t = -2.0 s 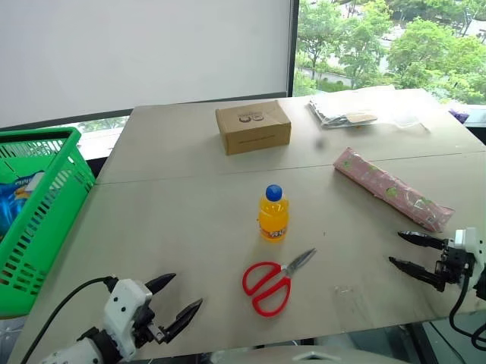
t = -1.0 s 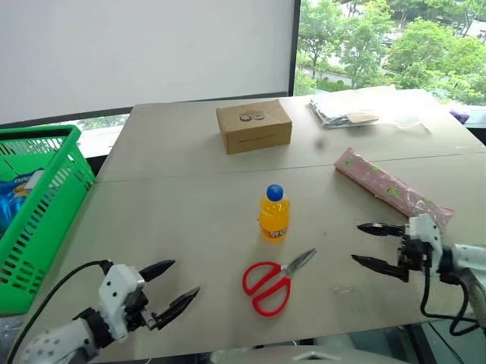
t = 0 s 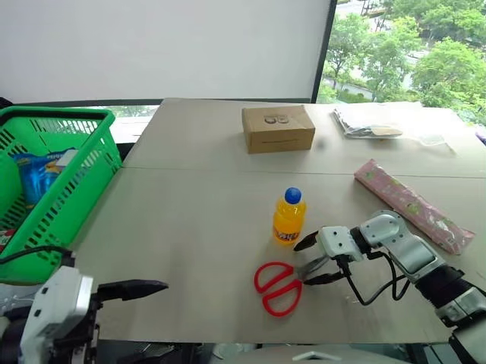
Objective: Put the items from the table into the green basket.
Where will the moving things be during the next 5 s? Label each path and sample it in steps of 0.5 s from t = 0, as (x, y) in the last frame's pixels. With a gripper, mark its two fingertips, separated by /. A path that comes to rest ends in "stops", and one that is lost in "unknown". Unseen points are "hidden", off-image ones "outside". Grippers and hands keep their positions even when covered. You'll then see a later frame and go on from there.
red-handled scissors: (286, 285) (288, 286) (288, 284) (268, 221) (276, 114) (284, 168) (275, 172) stops
long pink package: (413, 207) (415, 209) (414, 208) (407, 200) (400, 196) (392, 192) (382, 187) (364, 168) (328, 125) (292, 82) (195, 73)
orange drink bottle with blue cap: (289, 218) (291, 218) (289, 218) (282, 217) (277, 217) (271, 218) (263, 218) (261, 218) (263, 216) stops
left gripper: (169, 286)/(171, 353) (174, 274)/(177, 333) (180, 261)/(185, 317) (184, 215)/(193, 265) (176, 179)/(195, 216) (183, 175)/(202, 208) (194, 169)/(210, 204) (203, 156)/(218, 188) (212, 130)/(229, 154) (221, 105)/(241, 120) (178, 74)/(193, 84)
right gripper: (294, 249)/(303, 283) (300, 266)/(307, 284) (304, 272)/(306, 281) (291, 216)/(290, 227) (298, 103)/(295, 107) (330, 122)/(325, 126) (369, 173)/(364, 182) (372, 181)/(366, 192) (346, 152)/(339, 162) (319, 124)/(312, 132) (296, 120)/(290, 137)

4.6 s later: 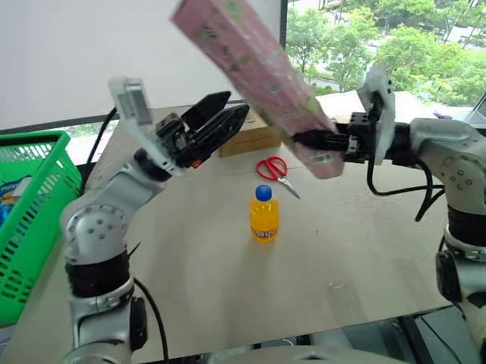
red-handled scissors: (276, 174) (276, 173) (276, 173) (277, 173) (283, 173) (291, 174) (289, 174) (273, 175) (255, 176) (258, 176) (261, 175)
long pink package: (260, 79) (178, 71) (96, 63) (30, 57) hidden hidden hidden hidden hidden hidden hidden
orange drink bottle with blue cap: (264, 215) (264, 215) (263, 216) (264, 216) (270, 216) (277, 216) (276, 217) (261, 217) (245, 218) stops
left gripper: (231, 93)/(250, 105) (165, 69)/(178, 79) (100, 46)/(107, 53) (47, 27)/(49, 32) outside outside outside (240, 155)/(254, 188) (263, 198)/(269, 227) (259, 201)/(269, 225) (255, 204)/(268, 222)
right gripper: (299, 131)/(292, 137) (295, 117)/(289, 137) (291, 104)/(285, 137) (288, 94)/(283, 137) (289, 103)/(284, 142) (291, 109)/(286, 145) (313, 133)/(305, 165) (346, 173)/(332, 202) (355, 202)/(339, 234) (345, 202)/(334, 236) (334, 201)/(329, 238)

